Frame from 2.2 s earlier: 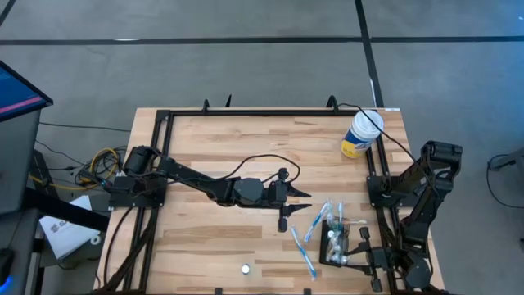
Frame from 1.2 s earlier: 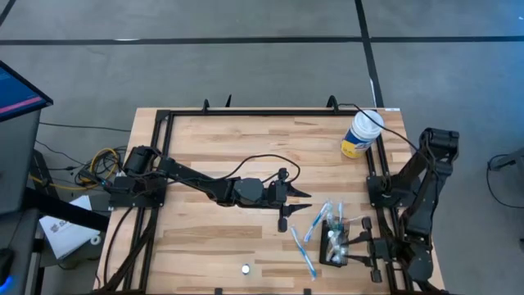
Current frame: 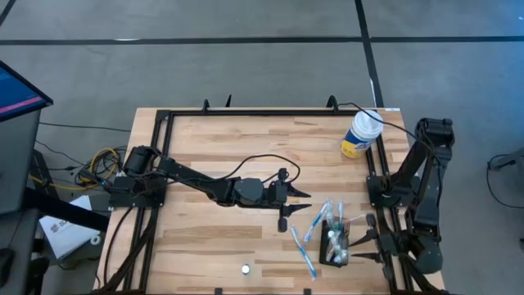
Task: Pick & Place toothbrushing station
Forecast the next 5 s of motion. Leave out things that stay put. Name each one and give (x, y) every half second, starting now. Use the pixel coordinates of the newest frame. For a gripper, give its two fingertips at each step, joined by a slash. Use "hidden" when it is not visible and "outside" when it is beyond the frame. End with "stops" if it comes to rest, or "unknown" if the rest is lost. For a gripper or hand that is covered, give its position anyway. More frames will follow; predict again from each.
wrapped blue toothbrush: (304, 253) (304, 253) (304, 253) (304, 253) (304, 253) (303, 253) (302, 252) (302, 242) (304, 228) (305, 215) (308, 216)
robot's left gripper: (311, 197)/(312, 204) (310, 206)/(310, 213) (300, 221)/(298, 228) (295, 220)/(294, 226) (291, 223)/(290, 228) (290, 225)/(289, 231) (290, 228)/(290, 229) (294, 225)/(294, 225) (300, 210)/(300, 210) (303, 203)/(303, 203) (308, 203)/(308, 203)
robot's right gripper: (351, 254)/(349, 246) (354, 247)/(351, 239) (357, 241)/(354, 233) (357, 235)/(354, 227) (358, 235)/(355, 227) (358, 235)/(355, 227) (358, 235)/(355, 227) (358, 235)/(355, 227) (350, 226)/(348, 218) (344, 225)/(342, 217) (339, 221)/(337, 213)

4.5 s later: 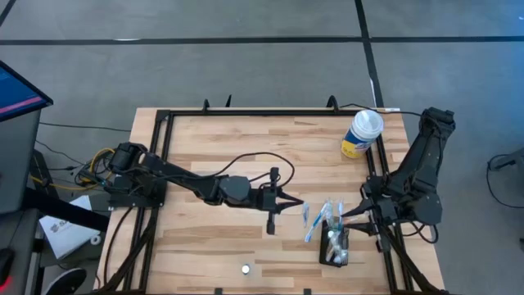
wrapped blue toothbrush: (305, 215) (308, 216) (311, 218) (314, 220) (314, 220) (312, 219) (309, 219) (315, 222) (321, 225) (328, 235) (333, 244)
robot's left gripper: (303, 203)/(303, 203) (308, 203)/(308, 203) (310, 208)/(310, 208) (313, 208)/(313, 208) (313, 208)/(313, 208) (313, 209)/(313, 209) (313, 209)/(313, 209) (313, 205)/(313, 207) (311, 204)/(311, 211) (311, 210)/(310, 217) (309, 217)/(308, 223)
robot's right gripper: (344, 225)/(342, 217) (339, 221)/(337, 213) (334, 219)/(332, 211) (325, 219)/(324, 211) (317, 220)/(315, 212) (312, 219)/(310, 211) (308, 216)/(308, 216) (308, 216)/(308, 216) (321, 221)/(321, 221) (332, 234)/(332, 234) (338, 242)/(338, 242)

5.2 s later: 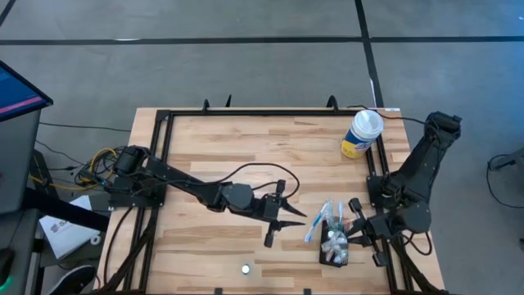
robot's left gripper: (307, 218)/(306, 224) (307, 218)/(305, 224) (306, 218)/(305, 224) (306, 218)/(305, 225) (306, 218)/(305, 225) (311, 230)/(310, 236) (324, 243)/(323, 249) (326, 247)/(325, 253) stops
robot's right gripper: (337, 242)/(337, 242) (337, 250)/(337, 250) (338, 252)/(338, 252) (341, 250)/(341, 250) (338, 253)/(338, 253) (336, 250)/(336, 250) (336, 250)/(335, 250) (335, 250)/(335, 250) (334, 252)/(334, 252) (336, 254)/(336, 253) (337, 256)/(335, 251)

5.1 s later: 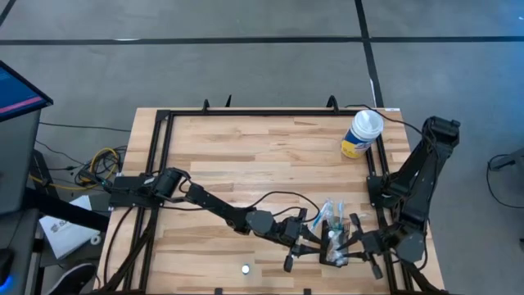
robot's left gripper: (326, 247)/(325, 253) (326, 247)/(325, 253) (326, 246)/(325, 253) (318, 245)/(318, 250) (308, 244)/(308, 249) (303, 241)/(303, 248) (301, 236)/(302, 246) (301, 232)/(303, 242) (304, 235)/(305, 243) (305, 236)/(306, 245) (307, 234)/(307, 235)

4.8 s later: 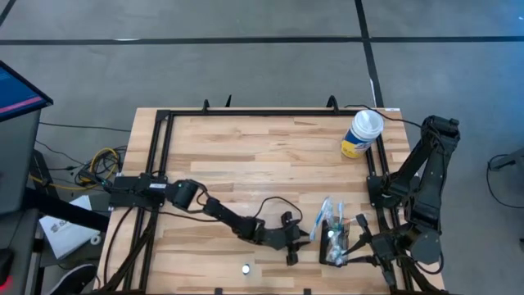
wrapped blue toothbrush: (319, 218) (314, 213) (309, 207) (294, 206) (298, 207) (300, 214) (300, 216) (301, 214) (304, 214) (305, 217) (310, 219)
robot's left gripper: (307, 234)/(309, 242) (300, 230)/(300, 230) (298, 221)/(298, 221) (298, 213)/(298, 213) (300, 215)/(300, 215) (302, 220)/(302, 220) (302, 222)/(302, 222) (303, 218)/(303, 218) (305, 213)/(305, 213) (305, 214)/(305, 214) (302, 215)/(302, 221)
robot's right gripper: (345, 261)/(343, 256) (344, 261)/(342, 256) (342, 258)/(340, 253) (332, 249)/(331, 244) (320, 234)/(319, 229) (311, 222)/(311, 218) (306, 221)/(305, 212) (302, 218)/(301, 207) (295, 221)/(295, 212) (298, 219)/(298, 219) (301, 224)/(301, 223)

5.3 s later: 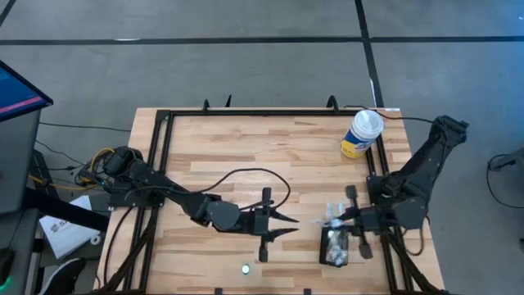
wrapped blue toothbrush: (327, 222) (353, 218) (359, 223) (353, 224) (350, 224) (350, 224) (348, 227) (346, 228) (344, 227) stops
robot's right gripper: (323, 226)/(323, 226) (350, 220)/(350, 220) (359, 226)/(359, 225) (356, 223)/(356, 223) (352, 224)/(352, 223) (350, 225)/(350, 225) (348, 228)/(348, 227) (346, 228)/(346, 228) (344, 224)/(344, 224) stops

